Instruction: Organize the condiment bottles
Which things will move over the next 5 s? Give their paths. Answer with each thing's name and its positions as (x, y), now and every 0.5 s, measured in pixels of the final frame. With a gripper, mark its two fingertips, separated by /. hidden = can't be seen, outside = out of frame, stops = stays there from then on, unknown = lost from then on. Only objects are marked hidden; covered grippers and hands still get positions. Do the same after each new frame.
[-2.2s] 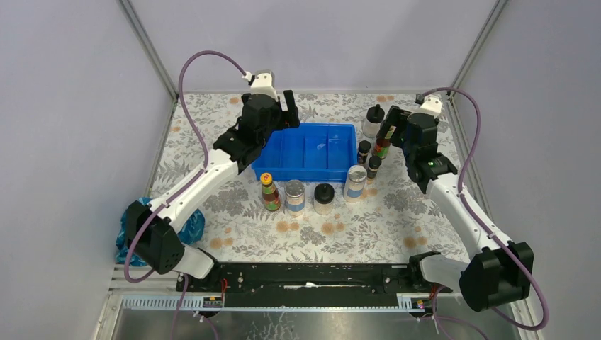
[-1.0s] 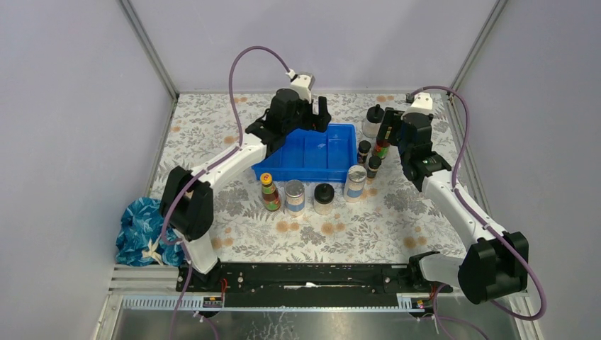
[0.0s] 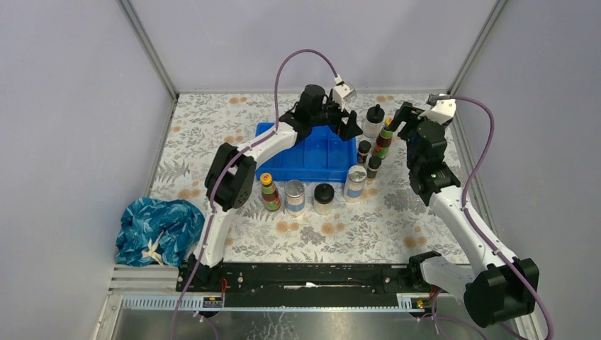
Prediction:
left gripper: (345, 110)/(361, 128) (351, 113)/(364, 128) (356, 111)/(371, 123) (361, 108)/(377, 119) (365, 107)/(382, 116) (366, 107)/(382, 116) (367, 109)/(382, 117) stops
right gripper: (391, 129)/(406, 103) (388, 129)/(404, 104) (387, 129)/(403, 105) (386, 129)/(402, 106) (384, 130)/(400, 107) (383, 131)/(398, 108) (380, 133)/(395, 111) (377, 135)/(391, 114) (376, 137)/(390, 116) stops

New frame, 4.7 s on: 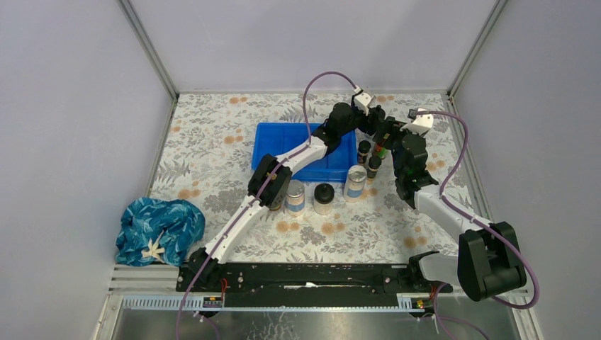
white shaker bottle with black cap: (373, 122) (373, 122) (373, 122) (373, 122) (373, 122) (373, 122) (373, 120) (373, 113) (373, 110) (372, 105) (367, 106)
left gripper: (368, 112)/(384, 118) (368, 112)/(384, 118) (368, 112)/(384, 118) (368, 112)/(384, 118) (369, 111)/(383, 117) (369, 110)/(382, 116) (369, 109)/(382, 114) (370, 101)/(384, 107) (369, 98)/(383, 104) (368, 93)/(382, 99) (363, 94)/(377, 99)

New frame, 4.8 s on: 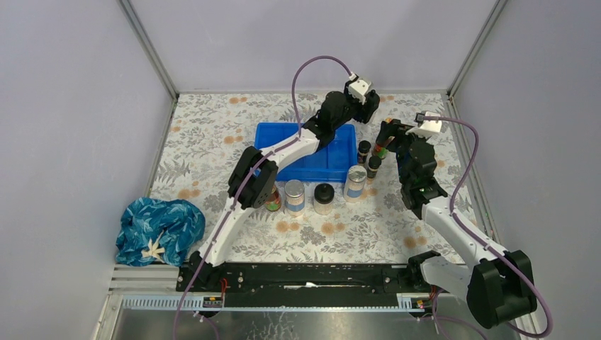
white shaker bottle with black cap: (369, 106) (363, 105) (347, 108) (331, 111) hidden hidden hidden hidden hidden hidden hidden
left gripper: (364, 94)/(378, 100) (360, 93)/(374, 99) (343, 95)/(357, 100) (325, 97)/(340, 101) (306, 101)/(322, 105) (287, 110)/(305, 113) (270, 121)/(290, 122) (262, 130)/(283, 129) (260, 134)/(280, 132) (259, 137)/(279, 134) (258, 139)/(278, 136)
right gripper: (377, 143)/(392, 121) (379, 145)/(394, 125) (380, 149)/(393, 129) (381, 153)/(391, 133) (381, 156)/(389, 137) (381, 157)/(388, 138) (381, 158)/(388, 139) (381, 159)/(388, 140) (378, 161)/(386, 142) stops

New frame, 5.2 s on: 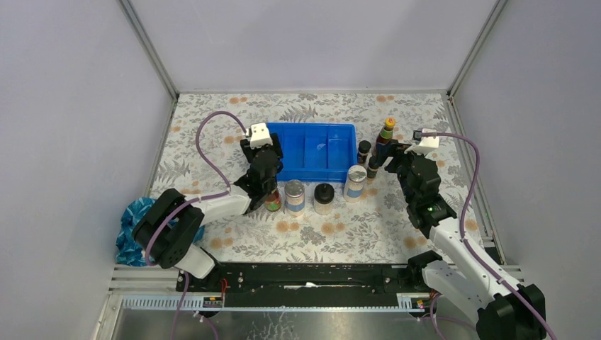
left gripper: (257, 140)/(277, 136) (257, 138)/(276, 134) (257, 138)/(276, 134) (257, 139)/(277, 136) (258, 138)/(278, 136) (259, 137)/(280, 135) (261, 133)/(282, 132) (261, 128)/(281, 127) (258, 120)/(276, 120) (266, 122)/(282, 123) (264, 127)/(280, 129)

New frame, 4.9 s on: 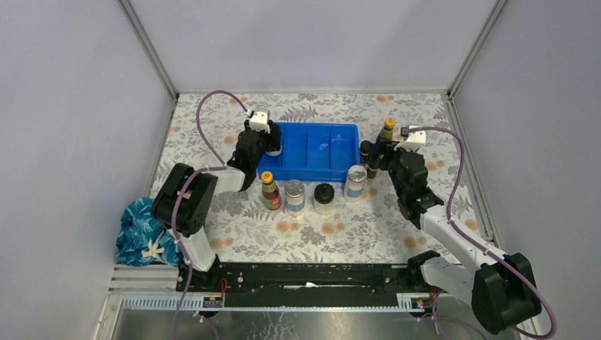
left gripper: (264, 127)/(280, 129) (264, 127)/(279, 130) (265, 125)/(280, 129) (266, 123)/(282, 127) (266, 122)/(282, 125) (266, 122)/(283, 125) (264, 121)/(282, 124) (257, 115)/(279, 118) (250, 110)/(274, 110) (248, 109)/(268, 102) (256, 137)/(275, 130)
right gripper: (369, 165)/(377, 145) (369, 165)/(377, 145) (369, 165)/(377, 145) (369, 165)/(377, 145) (369, 165)/(377, 145) (369, 165)/(377, 145) (369, 165)/(377, 145) (370, 165)/(377, 145) (370, 166)/(376, 144) (370, 167)/(374, 142) (368, 176)/(364, 154)

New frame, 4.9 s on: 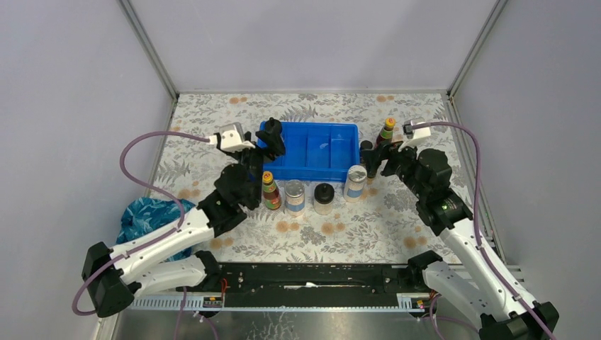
left gripper: (255, 134)/(274, 127) (262, 158)/(281, 149) (249, 161)/(272, 153) (250, 157)/(275, 158) (251, 153)/(279, 163) stops
right gripper: (369, 175)/(366, 152) (362, 188)/(348, 170) (334, 186)/(316, 175) (309, 188)/(293, 176) (285, 190)/(269, 176) (274, 190)/(259, 175) stops

